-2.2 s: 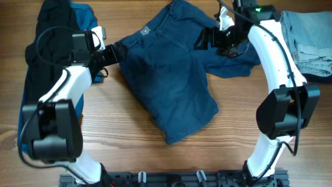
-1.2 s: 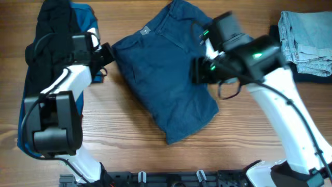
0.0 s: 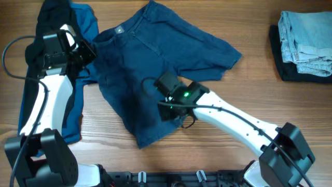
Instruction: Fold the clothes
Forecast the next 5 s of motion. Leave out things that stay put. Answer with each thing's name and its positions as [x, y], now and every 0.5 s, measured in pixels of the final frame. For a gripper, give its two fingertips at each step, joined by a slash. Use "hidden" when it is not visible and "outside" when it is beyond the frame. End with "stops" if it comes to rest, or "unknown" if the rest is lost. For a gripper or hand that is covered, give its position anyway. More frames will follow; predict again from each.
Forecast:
navy blue shorts: [157, 68] [156, 73] [155, 79] [154, 82] [154, 82] [163, 78] [170, 75] stops
robot's left gripper: [92, 49]/[92, 49] [88, 73]/[88, 73] [89, 88]/[90, 87] [74, 85]/[92, 67] [73, 77]/[91, 60] [74, 80]/[92, 62] [75, 83]/[93, 65] [77, 96]/[99, 82] [94, 102]/[116, 92] [94, 106]/[114, 96] [97, 105]/[115, 96]
robot's right gripper: [161, 115]/[174, 112] [178, 78]/[190, 80] [173, 82]/[185, 84] [171, 96]/[172, 96] [183, 114]/[184, 114] [201, 89]/[201, 89] [210, 61]/[212, 62] [213, 70]/[231, 73] [203, 120]/[218, 126] [210, 130]/[226, 138] [208, 125]/[222, 133]

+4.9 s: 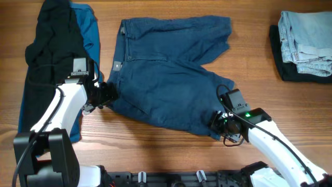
navy blue shorts: [171, 75] [171, 75] [169, 71] [166, 76] [163, 72] [160, 68] stops
robot's left gripper: [96, 107]/[116, 97] [103, 104]/[110, 101] [104, 93]/[104, 93] [96, 99]/[96, 99] [94, 83]/[94, 83] [93, 44]/[93, 44] [89, 50]/[108, 38] [98, 63]/[115, 54] [120, 74]/[120, 74] [119, 76]/[119, 76] [115, 58]/[116, 58]
robot's right gripper: [208, 125]/[223, 133] [208, 128]/[216, 132] [220, 113]/[220, 113] [233, 126]/[233, 126] [224, 72]/[224, 72] [219, 31]/[220, 31] [207, 32]/[222, 33] [203, 47]/[221, 50] [199, 74]/[199, 74] [216, 76]/[216, 76] [213, 48]/[214, 48]

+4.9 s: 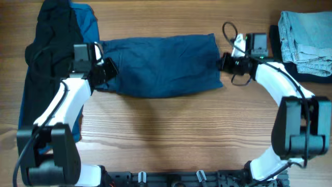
robot's left gripper: [115, 69]/[116, 68] [139, 40]/[139, 40] [143, 45]/[143, 45] [148, 45]/[148, 45] [142, 48]/[142, 48] [120, 52]/[120, 52] [110, 54]/[111, 52] [101, 56]/[117, 48] [94, 69]/[113, 61] [99, 69]/[111, 66] [127, 69]/[131, 69]
robot's right gripper: [216, 62]/[216, 62] [174, 30]/[174, 30] [157, 43]/[157, 43] [153, 43]/[153, 43] [156, 48]/[156, 48] [173, 46]/[173, 46] [207, 44]/[207, 44] [221, 30]/[222, 31] [204, 47]/[215, 50] [205, 48]/[215, 51] [208, 50]/[212, 51]

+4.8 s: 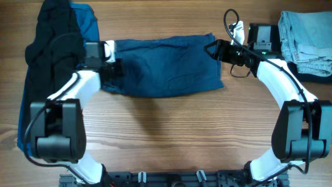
navy blue shorts: [161, 66] [162, 66] [168, 65] [173, 64] [182, 65] [183, 65] [188, 65] [180, 66] [162, 66] [159, 66] [167, 65]
robot's left gripper: [120, 67]/[125, 67] [121, 68]/[136, 65] [111, 49]/[134, 44] [111, 54]/[134, 49] [112, 67]/[134, 61] [117, 71]/[132, 67] [136, 70]/[140, 69] [129, 66]/[129, 66] [108, 64]/[108, 64] [104, 63]/[104, 63] [123, 56]/[123, 56]
robot's right gripper: [205, 48]/[215, 51] [199, 54]/[199, 54] [200, 64]/[200, 64] [214, 61]/[214, 62] [210, 61]/[223, 65] [211, 53]/[222, 54] [210, 53]/[221, 54] [210, 50]/[218, 51] [209, 56]/[209, 56] [209, 52]/[209, 52] [207, 61]/[207, 61]

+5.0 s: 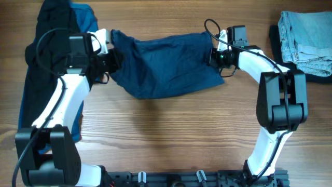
navy blue shorts: [167, 65] [185, 60] [188, 59] [190, 60] [190, 60] [189, 60] [190, 58] [191, 56] [202, 52] [206, 50] [206, 50]
robot's left gripper: [123, 56]/[123, 56] [187, 57]/[187, 57] [198, 59]/[198, 59] [187, 45]/[208, 49] [144, 52]/[165, 45] [142, 58]/[164, 54] [142, 58]/[163, 54] [140, 59]/[162, 55] [139, 61]/[161, 57] [128, 59]/[149, 53] [134, 61]/[155, 55]
robot's right gripper: [207, 61]/[207, 61] [205, 58]/[205, 58] [209, 56]/[209, 56] [223, 38]/[223, 38] [210, 52]/[214, 52] [201, 60]/[207, 59] [200, 60]/[200, 60] [213, 46]/[213, 46] [219, 37]/[239, 39] [199, 43]/[199, 43] [199, 46]/[199, 46]

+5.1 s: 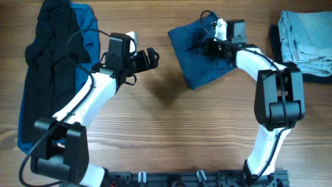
navy blue shorts: [206, 50] [206, 50] [206, 50] [206, 50] [205, 48] [205, 46] [205, 45] [207, 45] [216, 39] [226, 32] [222, 34]
robot's left gripper: [137, 62]/[158, 56] [154, 62]/[174, 59] [160, 66]/[179, 64] [117, 52]/[137, 43] [116, 53]/[136, 45] [116, 54]/[136, 45] [116, 54]/[136, 45] stops
robot's right gripper: [202, 45]/[202, 45] [205, 30]/[220, 31] [209, 43]/[226, 49] [212, 69]/[212, 69] [218, 73]/[218, 73] [239, 61]/[239, 61] [228, 44]/[229, 44] [197, 57]/[197, 57] [217, 57]/[217, 57] [219, 35]/[237, 35] [206, 36]/[218, 39]

